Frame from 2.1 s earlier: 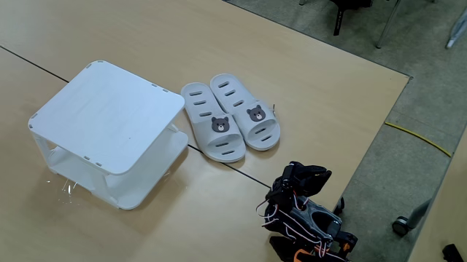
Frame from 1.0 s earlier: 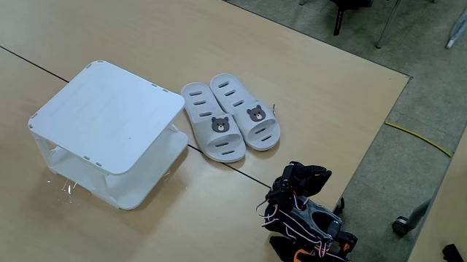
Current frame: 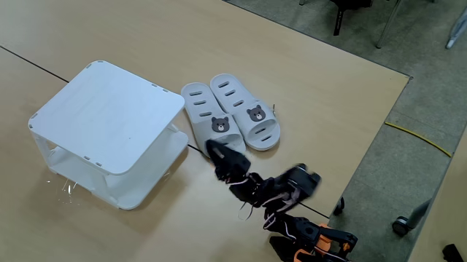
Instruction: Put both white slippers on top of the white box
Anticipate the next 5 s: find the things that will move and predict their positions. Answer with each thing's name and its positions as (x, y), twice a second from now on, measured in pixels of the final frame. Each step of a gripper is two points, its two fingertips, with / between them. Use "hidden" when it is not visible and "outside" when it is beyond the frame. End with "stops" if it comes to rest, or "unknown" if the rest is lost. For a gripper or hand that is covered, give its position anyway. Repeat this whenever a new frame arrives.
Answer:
white bear slipper: (213, 122) (213, 122) (213, 122) (212, 121) (210, 118) (209, 117) (204, 113) (194, 110) (194, 109) (194, 102) (204, 73)
black robot gripper: (209, 140)/(207, 143) (218, 143)/(216, 148) (227, 146)/(226, 153) (232, 145)/(230, 155) (229, 138)/(226, 152) (227, 132)/(223, 146) (216, 120)/(211, 132) (210, 107)/(207, 121) (202, 101)/(202, 117) (201, 95)/(203, 105) (213, 63)/(214, 72)

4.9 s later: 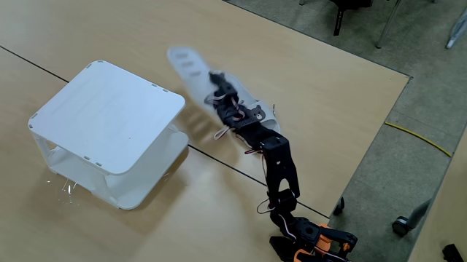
white bear slipper: (202, 84) (205, 43) (172, 61) (114, 116) (97, 121) (80, 127) (86, 131) (93, 134) (97, 137) stops
black robot gripper: (209, 72)/(211, 81) (218, 38)/(218, 49) (190, 56)/(192, 66) (136, 103)/(140, 111) (116, 108)/(121, 116) (96, 113)/(102, 121) (102, 115)/(108, 126) (108, 117)/(113, 132) (125, 120)/(129, 135) (159, 124)/(160, 135) (193, 128)/(191, 134)

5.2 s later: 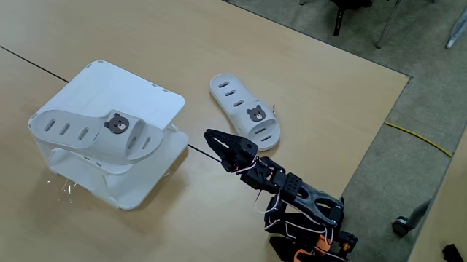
white bear slipper: (245, 112) (245, 112) (245, 112) (245, 112) (245, 112) (245, 112) (242, 110) (244, 93) (253, 55) (237, 46) (180, 73)
black robot gripper: (207, 130)/(204, 134) (195, 154)/(195, 159) (240, 141)/(239, 150) (266, 129)/(264, 141) (263, 120)/(260, 132) (255, 107)/(253, 119) (247, 103)/(246, 114) (245, 84)/(245, 93) (255, 46)/(255, 56) (243, 40)/(243, 51) (192, 65)/(195, 75)

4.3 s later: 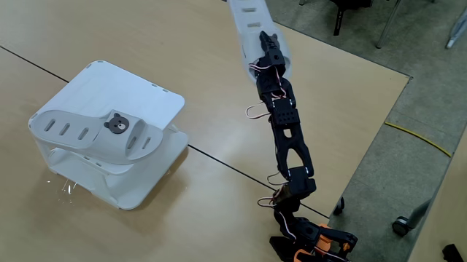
white bear slipper: (260, 36) (202, 63) (145, 90) (126, 86) (122, 82) (122, 80) (125, 87) (127, 92) stops
black robot gripper: (263, 31)/(262, 41) (212, 55)/(214, 65) (162, 80)/(166, 89) (136, 78)/(141, 87) (131, 74)/(135, 83) (131, 72)/(136, 81) (131, 77)/(136, 87) (131, 82)/(136, 98) (145, 89)/(147, 108) (172, 83)/(170, 91) (243, 104)/(237, 104)

